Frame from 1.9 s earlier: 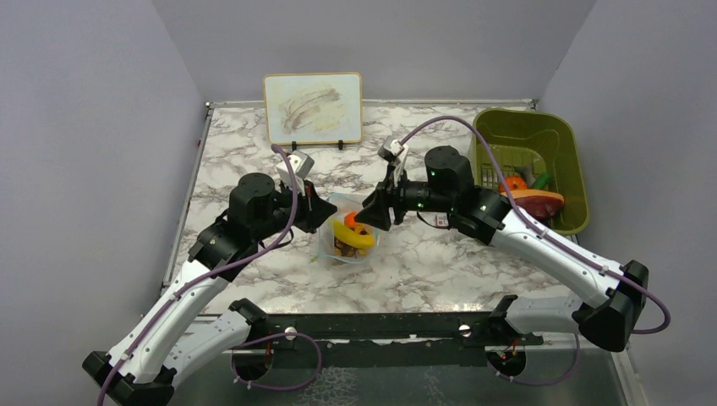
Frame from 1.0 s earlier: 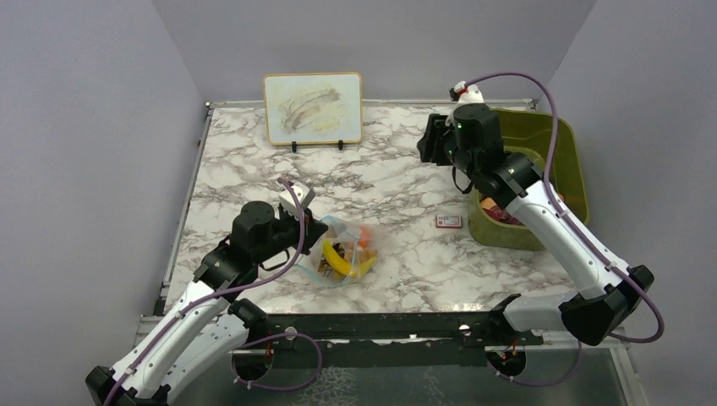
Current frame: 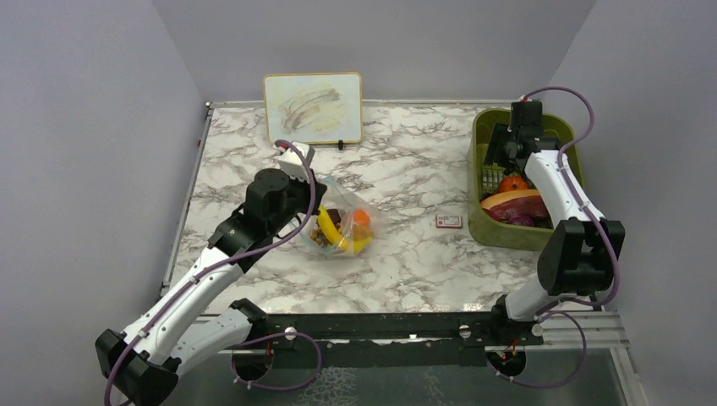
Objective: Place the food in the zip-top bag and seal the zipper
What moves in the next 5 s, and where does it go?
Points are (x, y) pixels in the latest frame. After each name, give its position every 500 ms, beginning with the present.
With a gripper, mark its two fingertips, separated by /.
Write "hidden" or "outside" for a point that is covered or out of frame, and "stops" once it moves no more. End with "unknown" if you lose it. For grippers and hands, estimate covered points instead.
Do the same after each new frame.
clear zip-top bag: (339, 220) (321, 197) (325, 221) (325, 222) (325, 222) (325, 222) (325, 222) (325, 222) (327, 221) (328, 220) (333, 220)
small orange pumpkin: (513, 186) (513, 186) (513, 186) (513, 186) (513, 186) (513, 186) (509, 186) (506, 184) (484, 178) (462, 172) (423, 180)
yellow banana: (337, 233) (321, 207) (325, 228) (325, 228) (325, 228) (325, 228) (325, 228) (325, 228) (329, 228) (333, 229) (342, 230)
orange-pink peach: (360, 220) (321, 189) (315, 196) (315, 196) (315, 196) (315, 196) (315, 196) (315, 197) (321, 202) (326, 207) (335, 211)
dark purple round fruit: (333, 219) hidden hidden hidden hidden hidden hidden hidden hidden hidden (313, 230)
robot's left gripper: (324, 185)/(324, 185) (309, 174)/(309, 174) (315, 210)/(315, 210) (319, 213)/(319, 213) (319, 211)/(319, 211) (320, 212)/(320, 212) (320, 212)/(320, 212) (321, 211)/(321, 211) (323, 203)/(323, 203) (329, 204)/(329, 204) (334, 193)/(334, 193)
robot's right gripper: (491, 160)/(513, 165) (507, 153)/(527, 160) (522, 163)/(538, 177) (520, 170)/(531, 185) (511, 170)/(532, 185) (502, 175)/(530, 184) (498, 182)/(521, 187) (497, 177)/(520, 182) (504, 149)/(528, 157) (468, 149)/(493, 155) (401, 175)/(424, 172)

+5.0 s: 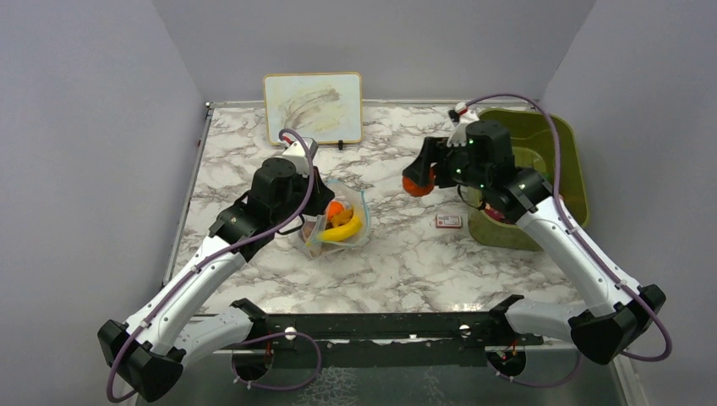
small orange pumpkin: (418, 182) (367, 208) (354, 225) (357, 227) (356, 235) stops
dark purple round fruit: (313, 230) (314, 230) (319, 234) (321, 239) (320, 238) (317, 245) (314, 245) (314, 239) (314, 238) hidden hidden
robot's left gripper: (334, 193)/(334, 193) (341, 194)/(341, 194) (346, 197)/(346, 197) (343, 197)/(344, 197) (341, 197)/(341, 197) (333, 205)/(333, 205) (329, 213)/(329, 213) (326, 203)/(326, 203) stops
robot's right gripper: (406, 172)/(429, 170) (354, 202)/(374, 195) (341, 219)/(362, 213) (346, 218)/(368, 211) (350, 213)/(372, 205) (380, 182)/(399, 175) (435, 144)/(456, 143) (489, 146)/(508, 150) (515, 146)/(535, 155) (519, 153)/(539, 161) (528, 167)/(545, 172)

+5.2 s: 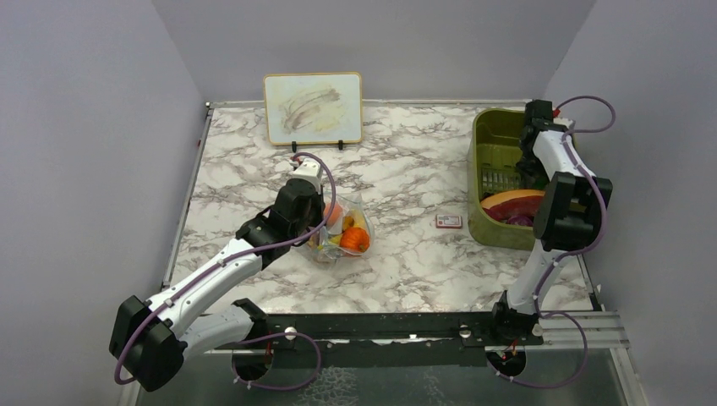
clear zip-top bag: (336, 229) (336, 228) (336, 225) (336, 223) (337, 221) (338, 221) (344, 221) (350, 221) (345, 226) (349, 232) (354, 238)
small orange pumpkin: (355, 240) (355, 239) (353, 236) (353, 233) (352, 231) (349, 231) (353, 235) (361, 236) (356, 242) (360, 247) (366, 253)
green chili pepper: (541, 184) (541, 184) (541, 184) (542, 179) hidden hidden (497, 131) (455, 148) (409, 179) (362, 207) (362, 226)
yellow banana: (346, 232) (346, 232) (346, 228) (345, 227) (345, 224) (344, 223) (349, 227) (357, 231) (352, 235) (355, 242) (356, 249)
orange-pink peach: (332, 213) (332, 212) (332, 209) (333, 207) (334, 207) (336, 209) (344, 213) (351, 215) (349, 218) (352, 224) (356, 233)
robot's left gripper: (323, 204)/(323, 204) (322, 203)/(323, 203) (324, 195)/(325, 195) (325, 196)/(325, 196) (329, 190)/(329, 190) (339, 198)/(339, 198) (338, 197)/(338, 197) (346, 193)/(346, 193) (348, 197)/(348, 197) (353, 201)/(353, 201) (356, 209)/(356, 209)
robot's right gripper: (535, 175)/(553, 182) (537, 176)/(558, 185) (536, 180)/(545, 184) (545, 169)/(553, 172) (557, 140)/(567, 144) (543, 115)/(553, 119) (484, 116)/(493, 117) (455, 131)/(461, 128) (397, 172)/(401, 166) (356, 204)/(358, 194) (357, 231)/(357, 219)

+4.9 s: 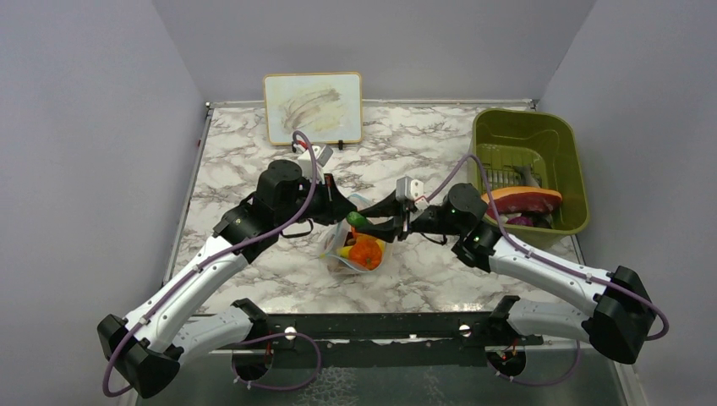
green chili pepper: (361, 224) (364, 230) (371, 230) (374, 231) (375, 230) (377, 229) (378, 229) (379, 229) (379, 228) hidden hidden
dark purple round fruit: (336, 242) (330, 248) (324, 253) (324, 250) (326, 246) (330, 242) (332, 240) (332, 240) (333, 238) hidden hidden
robot's left gripper: (356, 207)/(356, 207) (355, 212)/(355, 212) (356, 212)/(356, 212) (352, 209)/(352, 210) (353, 209)/(353, 209) (344, 213)/(352, 226) (339, 254)/(341, 275) (340, 255)/(341, 271) (344, 252)/(344, 252) (348, 241)/(348, 241) (349, 239)/(349, 239)
robot's right gripper: (355, 227)/(356, 216) (355, 234)/(355, 223) (360, 241)/(362, 216) (366, 218)/(374, 195) (366, 216)/(371, 204) (375, 205)/(376, 204) (376, 202)/(377, 201) (376, 202)/(377, 201) (377, 204)/(386, 195) (365, 239)/(364, 221) (347, 250)/(344, 233)

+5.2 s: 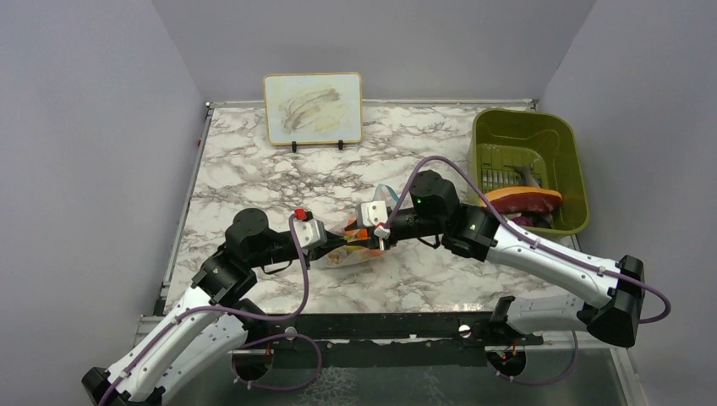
clear zip-top bag: (362, 230) (362, 231) (363, 246) (363, 252) (362, 254) (361, 256) (361, 256) (360, 258) (368, 257) (372, 255) (373, 253)
small orange pumpkin: (372, 241) (372, 243) (375, 253) (377, 257) (375, 254) (373, 251) (373, 252) (374, 253) (383, 251) (389, 249) (390, 249)
yellow banana: (356, 242) (356, 244) (357, 258) (357, 263) (361, 265) (364, 266) (363, 267) (363, 271) (370, 269) stops
orange-pink peach: (355, 229) (355, 230) (359, 246) (360, 252) (359, 252) (358, 251) (358, 252) (362, 254) hidden hidden hidden
robot's left gripper: (348, 240)/(348, 241) (347, 240)/(347, 240) (343, 241)/(343, 241) (340, 240)/(341, 243) (341, 229)/(345, 254) (343, 234)/(345, 246) (342, 236)/(342, 237) (334, 231)/(334, 231) (330, 230)/(330, 230) (327, 227)/(327, 228) (324, 223)/(325, 223)
robot's right gripper: (346, 244)/(345, 231) (346, 241)/(345, 237) (351, 238)/(351, 236) (356, 238)/(356, 236) (351, 238)/(351, 236) (350, 238)/(350, 236) (352, 238)/(352, 236) (366, 234)/(366, 232) (384, 234)/(385, 232) (391, 233)/(391, 231) (408, 231)/(408, 229)

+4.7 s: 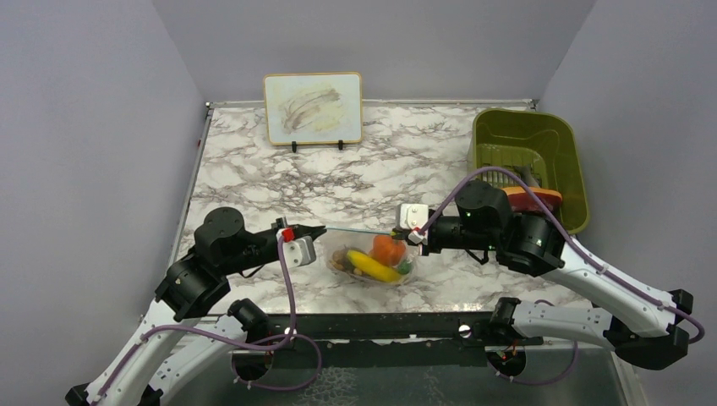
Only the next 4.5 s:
clear zip-top bag: (372, 255) (374, 252) (376, 247) (363, 249) (328, 255) (324, 244) (323, 228) (330, 221) (336, 221) (337, 220)
small orange pumpkin: (389, 249) (391, 249) (393, 242) (382, 249) (341, 262) (335, 258) (330, 256) (329, 253) (337, 246) (338, 244)
green chili pepper: (399, 266) (401, 266) (404, 257) (393, 266) (346, 280) (345, 264) (348, 242) (356, 230) (365, 229) (366, 229)
yellow banana: (373, 267) (375, 268) (376, 258) (365, 265) (321, 271) (324, 266) (330, 248) (340, 235) (349, 232) (351, 231)
orange-pink peach: hidden hidden hidden hidden hidden (339, 248) (339, 234) (345, 225) (351, 215) (352, 213)
dark purple round fruit: (352, 260) (354, 259) (356, 248) (346, 252) (307, 260) hidden (301, 249) (303, 250) (304, 245) (305, 243)
robot's left gripper: (326, 226)/(326, 227) (322, 221)/(323, 221) (320, 217)/(320, 217) (314, 214)/(314, 214) (290, 214)/(290, 214) (289, 205)/(293, 209) (276, 177)/(304, 201) (273, 179)/(309, 202) (280, 184)/(317, 198) (283, 182)/(320, 193)
robot's right gripper: (394, 232)/(394, 230) (416, 231)/(417, 229) (439, 230)/(440, 228) (431, 237)/(431, 234) (383, 267)/(383, 265) (365, 240)/(366, 238) (372, 210)/(373, 209) (367, 202)/(375, 196) (390, 193)/(421, 182) (419, 195)/(449, 188)

